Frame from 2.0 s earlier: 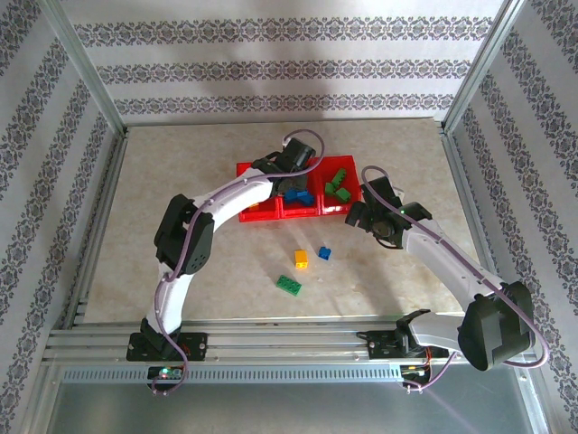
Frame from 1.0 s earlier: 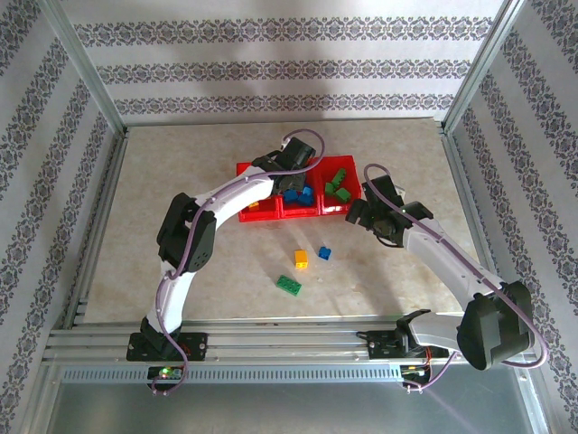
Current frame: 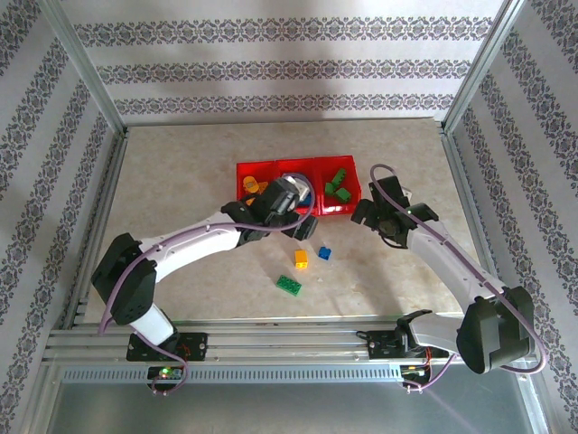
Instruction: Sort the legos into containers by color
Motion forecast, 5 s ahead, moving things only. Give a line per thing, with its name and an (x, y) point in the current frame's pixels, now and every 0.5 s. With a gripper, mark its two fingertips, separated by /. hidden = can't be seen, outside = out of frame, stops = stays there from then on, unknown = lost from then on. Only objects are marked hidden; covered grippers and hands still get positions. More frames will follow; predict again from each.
robot's left gripper: (282, 205)/(311, 221) (301, 223)/(326, 244) (308, 234)/(333, 252) (316, 243)/(333, 255) (320, 250)/(332, 259) (320, 250)/(329, 257) (316, 236)/(325, 242) (301, 197)/(311, 201) (294, 177)/(303, 180) (290, 173)/(304, 177) (281, 178)/(302, 184)
robot's right gripper: (363, 215)/(393, 229) (374, 215)/(403, 231) (376, 216)/(406, 233) (377, 217)/(407, 234) (378, 219)/(407, 236) (378, 220)/(407, 237) (378, 219)/(408, 237) (377, 219)/(406, 236) (376, 218)/(404, 236) stops

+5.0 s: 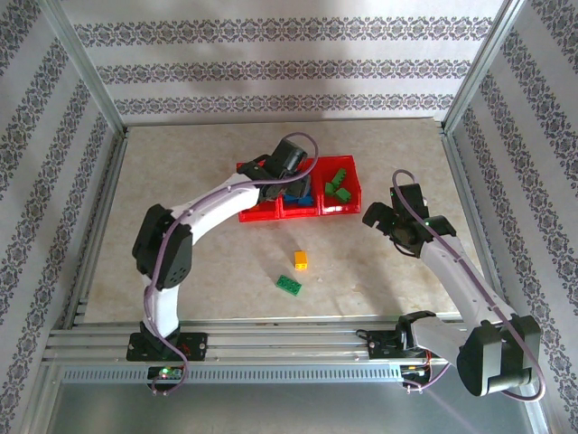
robot's left gripper: (281, 178)/(302, 183) (279, 216)/(309, 228) (290, 238)/(318, 251) (289, 248)/(313, 260) (283, 256)/(302, 265) (283, 256)/(301, 266) (287, 258)/(301, 265) (291, 259)/(299, 263) (273, 242)/(283, 245) (247, 201)/(257, 203) (251, 181)/(261, 182)
robot's right gripper: (373, 217)/(401, 234) (368, 219)/(396, 236) (368, 220)/(397, 237) (368, 220)/(397, 237) (368, 222)/(396, 239) (367, 222)/(396, 238) (367, 222)/(396, 238) (367, 222)/(396, 238) (359, 224)/(388, 239) (344, 232)/(375, 243) (339, 232)/(370, 241)

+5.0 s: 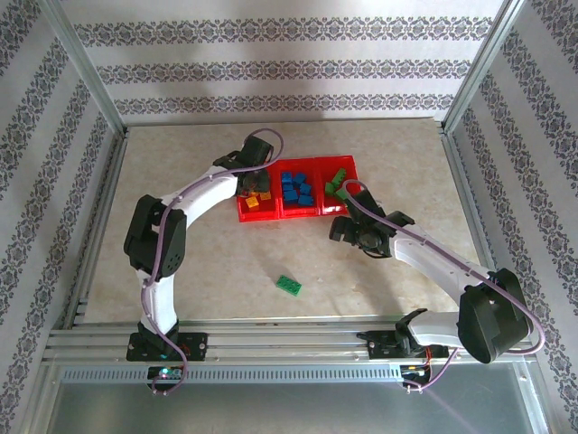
flat green lego brick: (288, 285) (288, 285) (288, 285) (288, 285) (288, 285) (288, 285) (288, 288) (291, 276) hidden (333, 187) (332, 191)
robot's left gripper: (251, 181)/(261, 182) (252, 185)/(264, 187) (247, 185)/(264, 187) (219, 184)/(251, 184) (182, 206)/(215, 197) (167, 213)/(200, 201) (171, 215)/(202, 203) (170, 216)/(202, 203) (171, 216)/(203, 204) (169, 220)/(201, 208) (168, 220)/(200, 209)
robot's right gripper: (339, 232)/(370, 241) (334, 237)/(365, 244) (323, 249)/(355, 250) (298, 262)/(326, 256) (281, 292)/(304, 276) (284, 295)/(302, 280) (282, 294)/(292, 286) (285, 283)/(293, 276) (321, 213)/(332, 212) (334, 185)/(344, 184) (330, 186)/(342, 185)

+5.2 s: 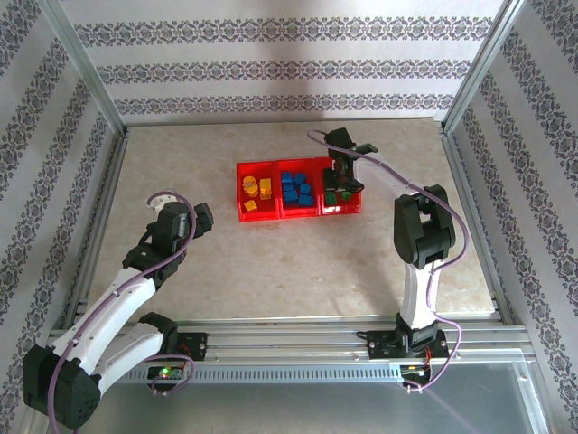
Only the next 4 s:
robot's left gripper: (168, 220)/(200, 209) (166, 223)/(199, 211) (150, 223)/(184, 210) (139, 228)/(175, 217) (141, 216)/(176, 209) (158, 208)/(190, 205) (176, 206)/(206, 207) (174, 200)/(204, 201) (176, 200)/(206, 202)
robot's right gripper: (330, 187)/(344, 187) (331, 172)/(358, 172) (378, 185)/(413, 191) (408, 196)/(443, 209) (413, 207)/(447, 220) (413, 198)/(445, 210) (407, 196)/(438, 208) (393, 201)/(423, 209) (379, 196)/(409, 199)

